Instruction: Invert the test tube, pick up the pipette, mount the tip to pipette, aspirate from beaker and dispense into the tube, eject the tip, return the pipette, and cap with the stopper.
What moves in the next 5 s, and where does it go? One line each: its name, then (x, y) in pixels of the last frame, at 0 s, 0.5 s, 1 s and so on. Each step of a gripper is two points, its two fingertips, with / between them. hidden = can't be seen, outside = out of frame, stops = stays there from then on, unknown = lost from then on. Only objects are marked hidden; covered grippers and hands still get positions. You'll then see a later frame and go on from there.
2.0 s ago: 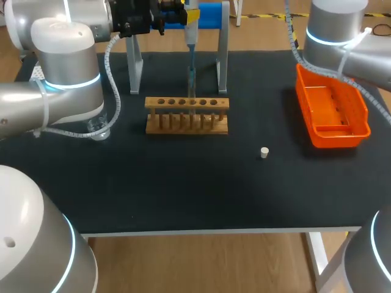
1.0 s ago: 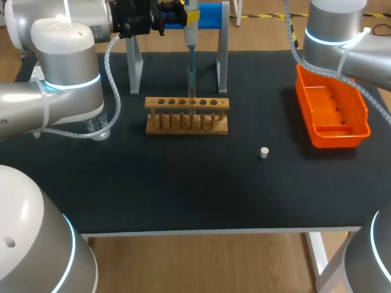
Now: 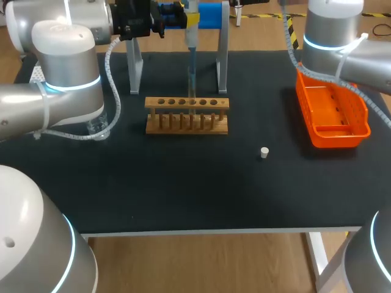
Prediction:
robot's right gripper: outside outside outside (230, 47)/(228, 24) (221, 77)/(217, 53) (206, 85)/(202, 63) (192, 86)/(188, 65) (184, 88)/(183, 67) (179, 95)/(180, 73) stops

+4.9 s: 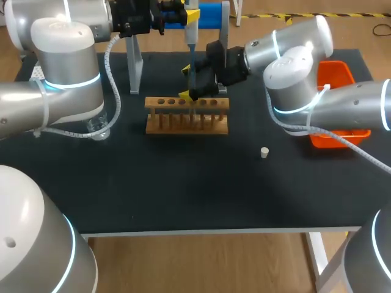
white and blue pipette: (192, 29) (192, 29) (192, 29) (192, 29) (192, 26) (192, 25) (193, 23) (193, 21) (193, 19) (194, 17) (195, 15)
robot's left gripper: (196, 5)/(199, 11) (196, 5)/(199, 11) (196, 5)/(199, 11) (197, 5)/(200, 10) (198, 2)/(201, 8) (198, 0)/(201, 6) outside/(202, 4) outside/(202, 2) outside outside outside

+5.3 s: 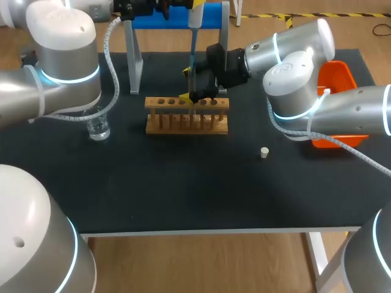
white and blue pipette: (195, 13) (195, 11) (177, 28) (158, 46) (147, 65) (170, 89) (189, 90) stops
robot's left gripper: outside outside outside outside (147, 43)/(151, 50) (176, 66)/(178, 73) (195, 68)/(197, 75) stops
robot's right gripper: (179, 98)/(182, 76) (179, 98)/(182, 76) (179, 98)/(182, 76) (179, 98)/(182, 76) (179, 98)/(182, 76) (179, 98)/(182, 76) (179, 98)/(182, 76) (179, 98)/(182, 76) (193, 97)/(196, 75) (207, 106)/(208, 83) (221, 110)/(220, 86)

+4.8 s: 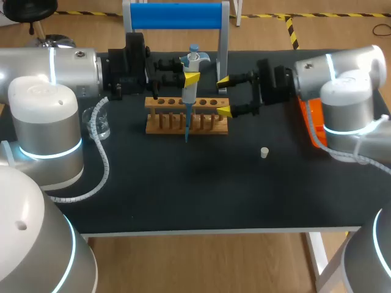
robot's right gripper: (215, 111)/(215, 88) (226, 107)/(225, 82) (217, 109)/(218, 83) (209, 108)/(209, 82) (206, 104)/(203, 78) (197, 100)/(191, 76) (190, 98)/(184, 73) (185, 99)/(180, 77) (180, 96)/(177, 81) (177, 94)/(175, 83) (177, 92)/(175, 85)

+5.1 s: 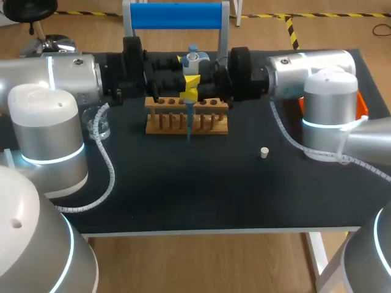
white and blue pipette: (191, 89) (208, 89) (245, 78) (283, 63) (317, 49) (339, 45) (356, 44) (365, 46) (367, 49) stops
robot's left gripper: (195, 65)/(200, 76) (192, 58)/(202, 83) stops
robot's right gripper: (177, 92)/(176, 85) (194, 91)/(192, 84) (233, 81)/(230, 74) (273, 64)/(270, 57) (307, 50)/(303, 43) (333, 44)/(329, 37) (349, 43)/(345, 36) (357, 46)/(352, 40) (359, 49)/(355, 43) stops

